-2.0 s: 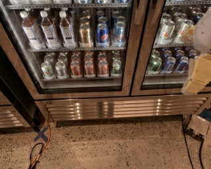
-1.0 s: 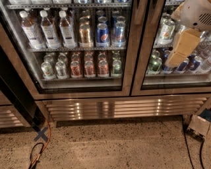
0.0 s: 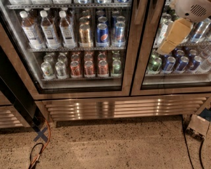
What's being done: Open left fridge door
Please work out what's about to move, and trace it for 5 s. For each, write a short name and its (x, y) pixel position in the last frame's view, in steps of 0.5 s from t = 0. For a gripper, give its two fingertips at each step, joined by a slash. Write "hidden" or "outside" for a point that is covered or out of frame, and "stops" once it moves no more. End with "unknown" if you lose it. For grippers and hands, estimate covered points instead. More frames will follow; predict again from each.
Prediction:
robot gripper: (160, 52)/(171, 6) (154, 43)/(166, 1) (150, 38)/(163, 0) (147, 35)/(160, 0) (142, 34)/(155, 0) (138, 34)/(151, 0) (135, 33)/(148, 0) (131, 33)/(144, 0) (129, 32)/(143, 0) (129, 33)/(143, 0) (130, 34)/(143, 0)

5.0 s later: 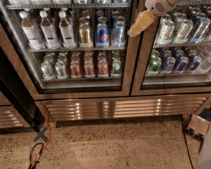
robot gripper: (130, 34)/(143, 0) (130, 33)/(141, 1) (130, 26)/(138, 3) (132, 20)/(136, 11) (133, 18)/(135, 14) (135, 17)/(137, 13) (136, 16)/(138, 12) (137, 14)/(139, 10) (138, 13)/(140, 9) (139, 11)/(141, 8) (139, 11)/(141, 8)

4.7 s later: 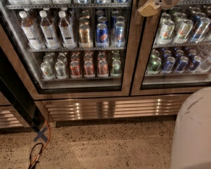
robot gripper: (139, 11)/(141, 8) (139, 11)/(141, 7) (140, 10)/(142, 7) (141, 9)/(143, 6) (142, 8)/(144, 5) (142, 8)/(144, 5) (143, 7)/(145, 4) (143, 7)/(145, 4) (141, 8)/(143, 5) (139, 10)/(142, 4) (136, 18)/(144, 2)

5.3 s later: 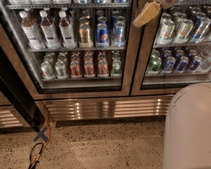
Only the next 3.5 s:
robot gripper: (135, 24)/(147, 0) (136, 18)/(144, 1) (138, 10)/(140, 6) (138, 10)/(140, 6) (138, 9)/(140, 5) (139, 10)/(142, 4) (140, 11)/(145, 1) (146, 9)/(150, 1)

